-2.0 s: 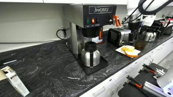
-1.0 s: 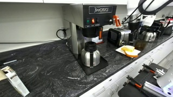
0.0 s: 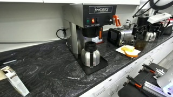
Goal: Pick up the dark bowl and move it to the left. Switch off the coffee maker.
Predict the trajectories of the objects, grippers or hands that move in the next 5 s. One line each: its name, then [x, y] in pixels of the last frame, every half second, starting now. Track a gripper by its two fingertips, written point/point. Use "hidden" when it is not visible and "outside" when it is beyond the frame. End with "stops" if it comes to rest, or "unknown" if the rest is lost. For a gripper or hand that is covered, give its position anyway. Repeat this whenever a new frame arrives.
gripper: [144, 36]/[135, 39] [145, 35]/[136, 37] [146, 34]/[136, 37] [153, 33]/[141, 33] [155, 33]/[143, 33] [158, 33]/[145, 32] [163, 33]/[150, 32] [163, 33]/[150, 32] [161, 35]/[149, 33] [157, 41]/[146, 39] [153, 44]/[144, 41]

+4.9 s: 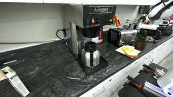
dark translucent amber bowl: [140, 44] [140, 44] [140, 44] [140, 44] [140, 43] [140, 39] [135, 34] [127, 34] [122, 35] [120, 37] [119, 43]
gripper: [154, 43]/[144, 41] [151, 45]/[142, 43] [149, 47]/[143, 45] [146, 46]/[144, 46] [145, 44]/[145, 44] [148, 38]/[148, 37] [146, 31]/[146, 31] [134, 32]/[133, 32] [128, 34]/[128, 34] [127, 35]/[127, 35] [126, 41]/[125, 41]

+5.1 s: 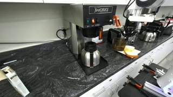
dark translucent amber bowl: [119, 44] [119, 49] [118, 52] [118, 56] stops
gripper: [126, 41]/[126, 41] [126, 47]/[125, 47] [125, 50]/[124, 50] [125, 50]/[122, 50] [125, 41]/[117, 39] [126, 29]/[116, 25] [126, 30]/[116, 26] [125, 25]/[115, 21] [128, 18]/[118, 14] [128, 14]/[118, 9] [128, 12]/[117, 8]

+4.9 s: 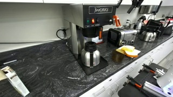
gripper: [128, 13]/[117, 8] [129, 9]/[119, 6] outside [123, 1]/outside [118, 1]/outside [124, 5]/outside [124, 5]/outside [120, 6]/[113, 0] [110, 9]/[104, 2] [103, 13]/[99, 9] [100, 18]/[99, 18]

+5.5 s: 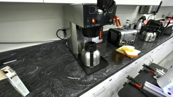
gripper: [99, 20]/[99, 20] [99, 23]/[99, 23] [96, 23]/[96, 23] [95, 21]/[95, 21] [95, 22]/[95, 22] [94, 25]/[94, 25] [93, 26]/[93, 26] [94, 26]/[94, 26] [95, 21]/[95, 21] stops

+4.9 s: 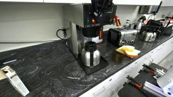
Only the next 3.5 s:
gripper: [95, 21]/[95, 21] [95, 21]/[95, 21] [95, 21]/[95, 21] [95, 22]/[95, 22] [94, 27]/[94, 27] [94, 27]/[93, 27] [91, 23]/[90, 23] [92, 20]/[89, 18]

